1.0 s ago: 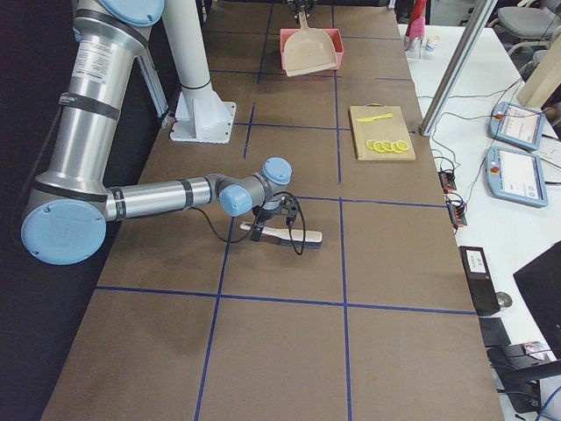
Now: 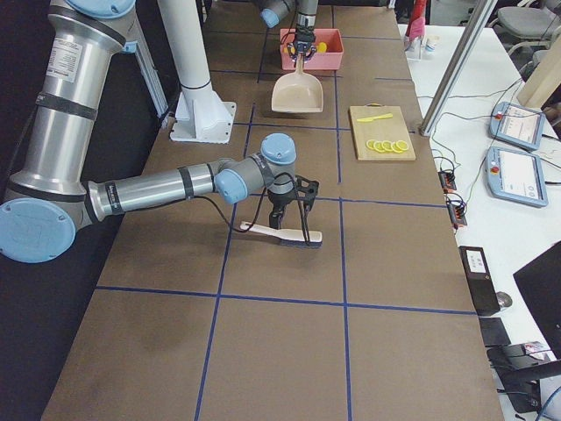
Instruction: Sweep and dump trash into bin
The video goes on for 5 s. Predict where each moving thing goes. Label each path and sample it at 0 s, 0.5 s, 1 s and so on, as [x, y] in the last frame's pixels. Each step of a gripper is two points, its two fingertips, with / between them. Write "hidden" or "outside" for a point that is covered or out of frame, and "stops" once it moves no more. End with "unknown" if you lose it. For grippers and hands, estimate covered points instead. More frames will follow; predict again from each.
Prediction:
robot's left gripper: [301, 69]/[295, 69] [301, 73]/[294, 72] [300, 73]/[294, 72] [305, 70]/[288, 67] [310, 54]/[292, 52] [326, 28]/[312, 31] outside/[326, 6] outside outside stops
robot's right gripper: [287, 203]/[279, 226] [289, 202]/[281, 225] [290, 202]/[281, 225] [292, 200]/[283, 224] [299, 197]/[290, 221] [306, 192]/[298, 217] [311, 184]/[304, 209] [311, 194]/[305, 220] [310, 230]/[306, 259] [301, 272]/[298, 303] [292, 262]/[286, 293]

